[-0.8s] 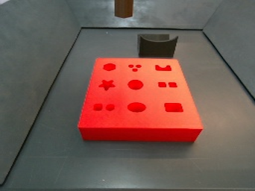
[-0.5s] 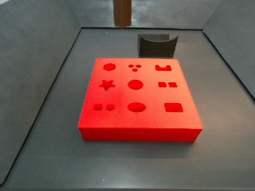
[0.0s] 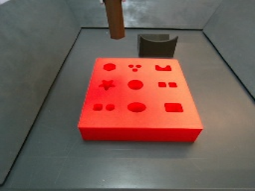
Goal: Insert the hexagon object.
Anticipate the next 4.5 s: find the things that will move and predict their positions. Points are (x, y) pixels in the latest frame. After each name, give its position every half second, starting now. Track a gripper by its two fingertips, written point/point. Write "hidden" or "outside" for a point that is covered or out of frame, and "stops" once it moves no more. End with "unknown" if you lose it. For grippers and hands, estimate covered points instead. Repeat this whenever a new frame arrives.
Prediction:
brown hexagonal peg: (115, 17) (112, 26) (109, 35) (106, 44) (106, 46) (106, 49) (109, 52) (107, 56) (106, 58) (106, 63)
gripper: outside/(102, 2) (118, 19)/(101, 20) (114, 30)/(97, 30) (113, 41)/(98, 41) (113, 41)/(97, 42) (113, 44)/(98, 45) (116, 48)/(101, 48) (115, 52)/(100, 52) (113, 55)/(99, 55) (112, 59)/(97, 59)

